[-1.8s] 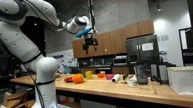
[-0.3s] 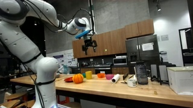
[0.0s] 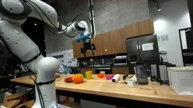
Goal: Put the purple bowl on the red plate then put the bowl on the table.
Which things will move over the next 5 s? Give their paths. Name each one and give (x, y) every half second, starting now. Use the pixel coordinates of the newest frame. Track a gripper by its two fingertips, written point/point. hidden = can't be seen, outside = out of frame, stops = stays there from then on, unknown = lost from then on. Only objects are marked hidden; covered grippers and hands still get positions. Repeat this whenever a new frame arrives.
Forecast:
gripper: (94, 55)/(86, 58) (93, 57)/(86, 60) (94, 58)/(86, 61) (94, 58)/(86, 61) (94, 58)/(86, 61) (97, 60)/(90, 62) (99, 63)/(93, 65) (99, 65)/(93, 67) (102, 67)/(96, 70) (106, 70)/(100, 72) (107, 73)/(101, 75)

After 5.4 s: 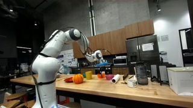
purple bowl: (110, 77) (110, 77) (111, 77) (110, 73) (105, 68) (97, 65) (89, 66) (82, 69) (75, 72) (70, 77) (69, 79)
gripper: (108, 75)/(103, 77) (109, 77)/(105, 78) (107, 77)/(107, 77) (107, 74)/(106, 74) (102, 68)/(102, 69) (93, 64)/(93, 64) (85, 64)/(85, 64) (77, 64)/(77, 64) (72, 66)/(72, 66) stops

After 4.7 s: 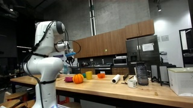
gripper: (73, 66)/(71, 66) (73, 66)/(71, 66) (72, 67)/(72, 67) (72, 68)/(72, 68) (72, 68)/(72, 68) (73, 69)/(71, 69) (75, 70)/(70, 71) (76, 73)/(70, 74) (76, 77)/(70, 78) (75, 77)/(72, 78) (73, 77)/(73, 77)

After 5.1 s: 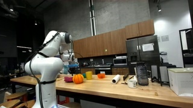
purple bowl: (69, 79) (69, 79) (69, 79) (69, 79) (68, 79) (69, 77) (71, 73) (74, 71) (76, 72) (77, 73) (78, 75)
gripper: (73, 76)/(73, 76) (74, 75)/(72, 75) (74, 76)/(70, 76) (75, 78)/(70, 78) (73, 79)/(70, 79) (72, 77)/(72, 77) (75, 73)/(74, 73) (78, 70)/(78, 70) (79, 71)/(79, 71) (81, 72)/(81, 72) (82, 74)/(82, 74)

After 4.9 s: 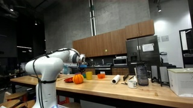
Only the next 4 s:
gripper: (82, 74)/(82, 74) (82, 74)/(81, 74) (83, 71)/(79, 71) (81, 68)/(76, 69) (80, 64)/(75, 66) (79, 65)/(74, 66) (77, 66)/(71, 66) (74, 67)/(68, 67) (73, 68)/(67, 68)

